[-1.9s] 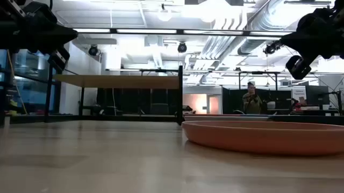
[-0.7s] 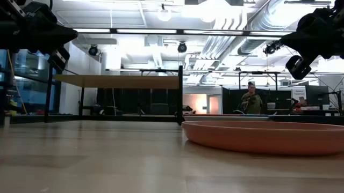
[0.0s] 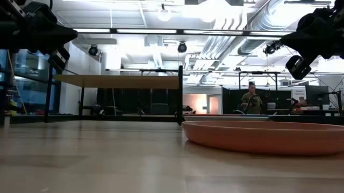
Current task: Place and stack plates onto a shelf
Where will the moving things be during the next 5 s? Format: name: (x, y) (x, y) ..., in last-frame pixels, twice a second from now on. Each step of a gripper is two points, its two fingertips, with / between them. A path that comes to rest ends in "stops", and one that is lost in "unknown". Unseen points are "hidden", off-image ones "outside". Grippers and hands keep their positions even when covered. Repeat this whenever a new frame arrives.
robot's right gripper: (282, 41)/(282, 41) (282, 41)/(282, 41) (282, 41)/(282, 41) (282, 41)/(282, 41) (282, 41)/(282, 41) (272, 35)/(272, 35) (263, 29)/(263, 30) (256, 66)/(267, 72) (278, 101)/(290, 104) (284, 113)/(294, 118) (289, 116)/(296, 120)

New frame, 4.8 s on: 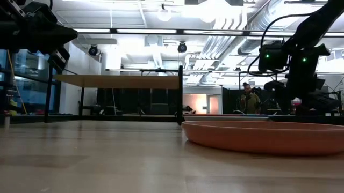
blue plate: (247, 118) (247, 118) (247, 118) (247, 118) (250, 114) (253, 110) (240, 85) (198, 47) (157, 52) (148, 63) (149, 68)
robot's right gripper: (287, 116)/(297, 121) (293, 118)/(297, 120) (300, 120)/(300, 120) (298, 119)/(302, 121) (290, 122)/(300, 125) (291, 121)/(292, 121) (269, 86)/(269, 86) (215, 44)/(215, 44) (174, 55)/(174, 55) (170, 65)/(170, 65) (171, 67)/(171, 67)

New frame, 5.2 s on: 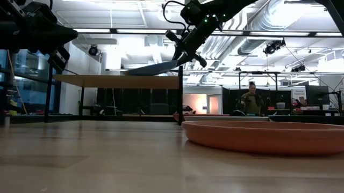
robot's left gripper: (77, 34)/(77, 34) (77, 34)/(77, 34) (77, 34)/(77, 34) (77, 34)/(77, 34) (77, 34)/(77, 34) (77, 34)/(77, 34) (83, 5)/(83, 5) (85, 2)/(85, 2) (108, 6)/outside (116, 16)/(118, 7) (121, 29)/(124, 22)
robot's right gripper: (171, 66)/(172, 67) (179, 66)/(183, 68) (217, 63)/(221, 65) (227, 35)/(229, 40) (226, 26)/(227, 31) (225, 22)/(227, 27) (225, 19)/(226, 25) (225, 16)/(226, 23) (225, 18)/(226, 24) (218, 44)/(220, 48) (225, 88)/(229, 89)

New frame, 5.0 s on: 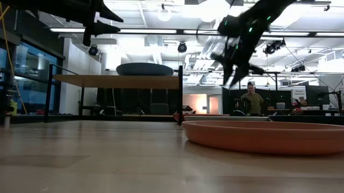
red plate: (201, 118) (201, 118) (202, 115) (202, 113) (221, 98) (211, 63) (178, 42) (149, 53) (147, 65) stops
robot's left gripper: (121, 29)/(124, 22) (121, 32)/(123, 24) (119, 34)/(121, 27) (119, 30)/(121, 23) (118, 19)/(120, 12) (118, 18)/(120, 12) (117, 19)/(119, 13) (120, 22)/(123, 17) (122, 24)/(125, 20) (121, 28)/(124, 24) (118, 57)/(118, 57)
robot's right gripper: (225, 88)/(229, 89) (225, 110)/(235, 112) (224, 124)/(235, 126) (231, 125)/(234, 126) (247, 103)/(247, 103) (234, 56)/(234, 56) (202, 40)/(202, 40) (172, 55)/(172, 55) (171, 65)/(171, 65) (175, 54)/(183, 60) (217, 35)/(220, 37)

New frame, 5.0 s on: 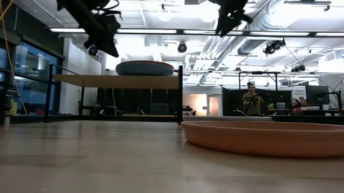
white plate: (227, 122) (227, 122) (227, 122) (227, 122) (227, 122) (227, 122) (227, 122) (228, 120) (230, 96) (220, 27) (176, 8)
robot's left gripper: (118, 57)/(118, 57) (112, 77)/(112, 77) (120, 74)/(120, 74) (118, 65)/(118, 65) outside outside outside outside outside outside outside
robot's right gripper: (217, 35)/(220, 37) (235, 27)/(235, 27) (236, 27)/(236, 27) (239, 29)/(239, 29) (250, 58)/(250, 58) (238, 87)/(242, 90) (235, 120)/(239, 122) (242, 125)/(242, 125) (246, 94)/(246, 94) (226, 33)/(226, 33) (186, 11)/(186, 11)

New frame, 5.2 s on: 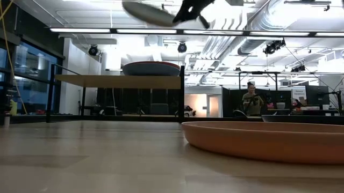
white plate: (149, 14) (118, 35) (118, 38) (117, 41) (117, 43) (101, 46) (99, 57) (98, 63) (95, 67) (94, 69) (94, 69)
robot's left gripper: outside outside (85, 28)/(95, 27) (94, 41)/(104, 39) (99, 39)/(100, 39) (81, 37)/(81, 37) (80, 54)/(80, 53) (78, 54)/(80, 54) (75, 54)/(80, 54) (87, 41)/(93, 40) (85, 44)/(90, 42)
robot's right gripper: (173, 24)/(173, 24) (143, 46)/(143, 46) (142, 52)/(142, 52) (142, 53)/(142, 53) (141, 52)/(141, 52) (161, 47)/(166, 52) (188, 29)/(193, 34) (188, 9)/(193, 16) (187, 8)/(192, 15) (184, 2)/(188, 10) (205, 27)/(209, 33)

